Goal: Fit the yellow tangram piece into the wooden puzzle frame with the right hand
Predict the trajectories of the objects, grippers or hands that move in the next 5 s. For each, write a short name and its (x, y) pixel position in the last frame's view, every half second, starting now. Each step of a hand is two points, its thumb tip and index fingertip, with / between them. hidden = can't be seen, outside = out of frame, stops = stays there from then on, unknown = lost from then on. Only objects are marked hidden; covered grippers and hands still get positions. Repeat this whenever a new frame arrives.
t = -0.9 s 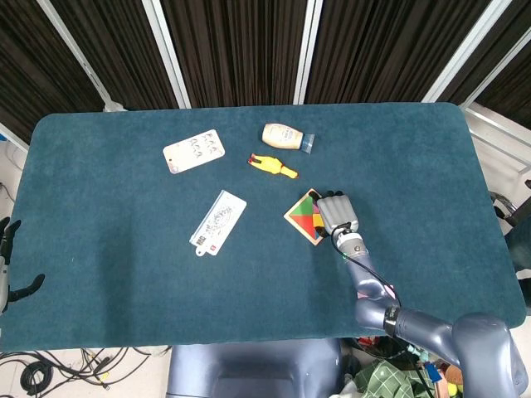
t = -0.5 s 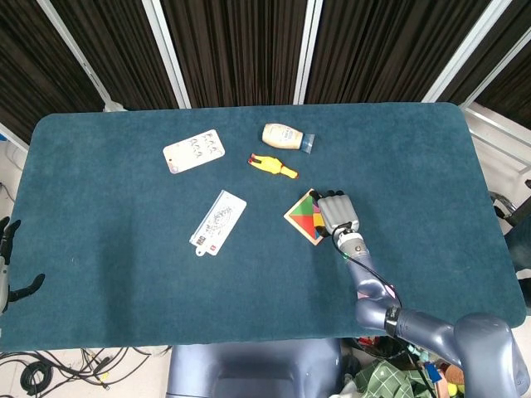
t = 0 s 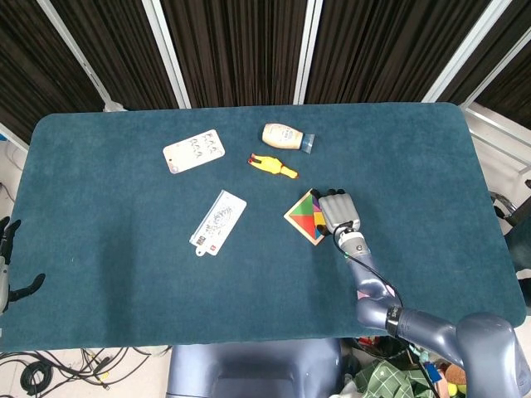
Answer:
right robot hand: (319, 226)/(313, 192) (318, 228)/(312, 194) (317, 229)/(310, 195) (316, 229)/(308, 195) (316, 229)/(310, 196) (314, 229)/(307, 195) (310, 233)/(300, 199) (308, 235)/(298, 202) (319, 235)/(310, 200) (348, 232)/(342, 191) (365, 230)/(362, 186)

